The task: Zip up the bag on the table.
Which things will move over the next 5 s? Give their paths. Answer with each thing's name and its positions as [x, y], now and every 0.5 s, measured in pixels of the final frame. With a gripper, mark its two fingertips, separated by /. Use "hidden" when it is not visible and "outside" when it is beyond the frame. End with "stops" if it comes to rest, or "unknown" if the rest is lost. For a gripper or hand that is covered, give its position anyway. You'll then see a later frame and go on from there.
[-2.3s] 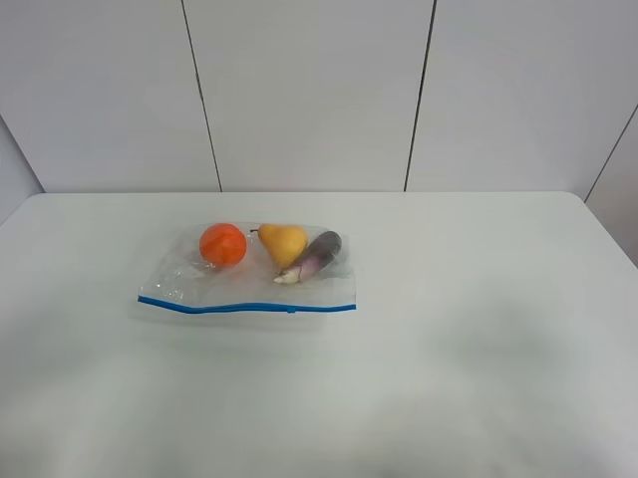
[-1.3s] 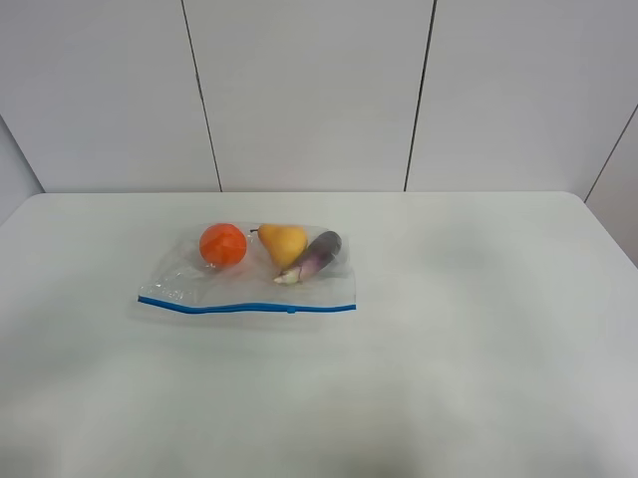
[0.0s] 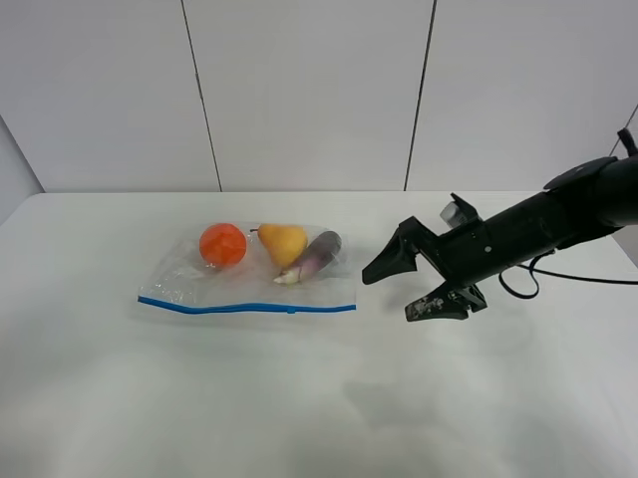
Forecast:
right gripper: [363, 279]/[406, 315] [343, 281]/[375, 321] [340, 276]/[363, 312] [337, 283]/[356, 312] [333, 294]/[347, 316] [328, 306]/[339, 320] [329, 310]/[335, 319] [329, 311]/[332, 318] [321, 299]/[324, 306] [317, 293]/[320, 301] [317, 293]/[320, 301]

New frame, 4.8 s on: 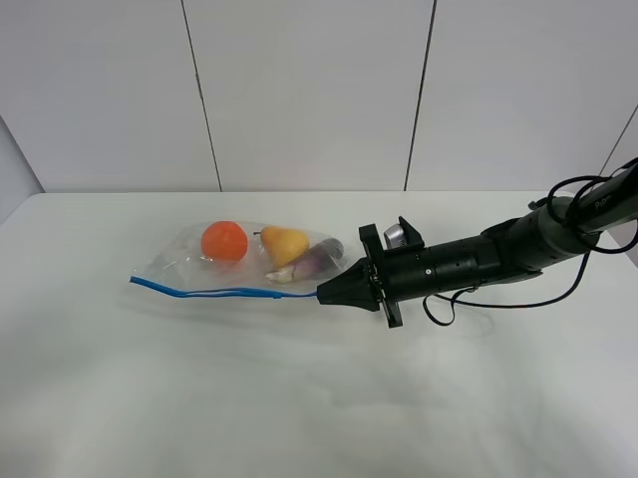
left gripper: outside outside outside outside [91, 159]/[114, 262] [173, 214]/[183, 310] [250, 264]/[248, 353] [272, 271]/[269, 343] [277, 279]/[275, 324] [277, 284]/[276, 316] [277, 289]/[278, 310]

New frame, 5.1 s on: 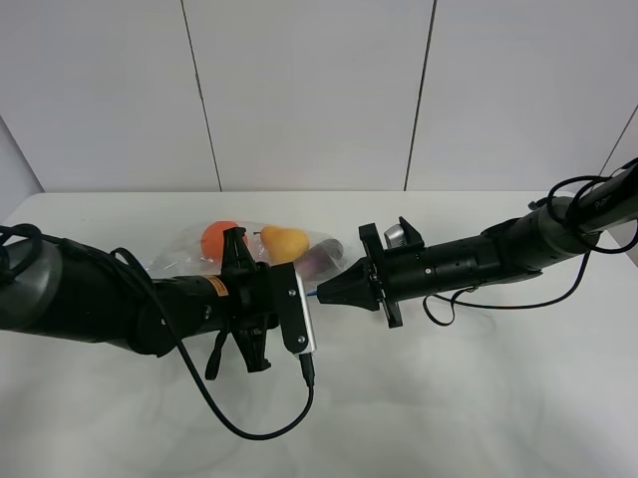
clear zip bag with blue zipper and produce inside: [245, 261] [245, 261] [246, 258] [249, 252] [251, 249] [250, 251] [249, 253] stops
left gripper: [277, 290]/[278, 309] [276, 292]/[277, 297] [247, 284]/[248, 289] [200, 266]/[201, 271] [161, 254]/[162, 259] [144, 253]/[146, 259] [134, 254]/[136, 261] [109, 241]/[113, 262] [121, 234]/[110, 250] [140, 214]/[91, 221] [113, 240]/[49, 243]

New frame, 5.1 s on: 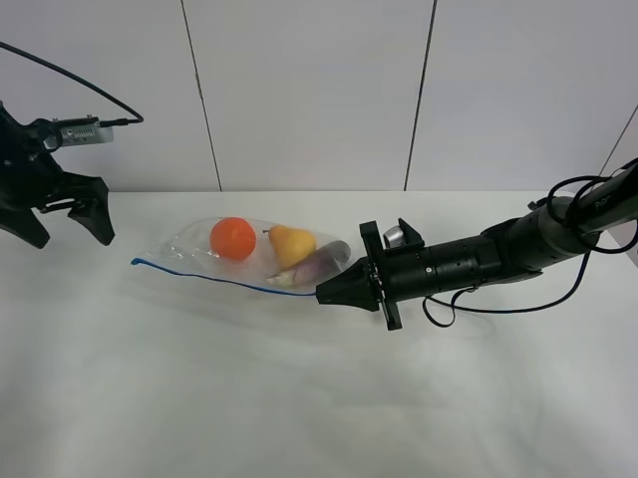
clear zip bag with blue zipper and produce inside: [248, 256] [248, 256] [248, 256] [248, 256] [248, 256] [248, 256] [249, 264] [250, 272] stops
left gripper: [108, 245]/[42, 248] [68, 262]/[2, 264] [9, 368]/[0, 370] outside outside outside outside outside outside outside outside
right gripper: [316, 293]/[319, 301] [316, 292]/[319, 300] [315, 292]/[318, 300] [315, 291]/[318, 299] [315, 291]/[318, 299] [315, 291]/[318, 299] [310, 278]/[323, 309] [328, 264]/[358, 304] [409, 245]/[466, 249] [476, 223]/[543, 220] [542, 287]/[606, 288]

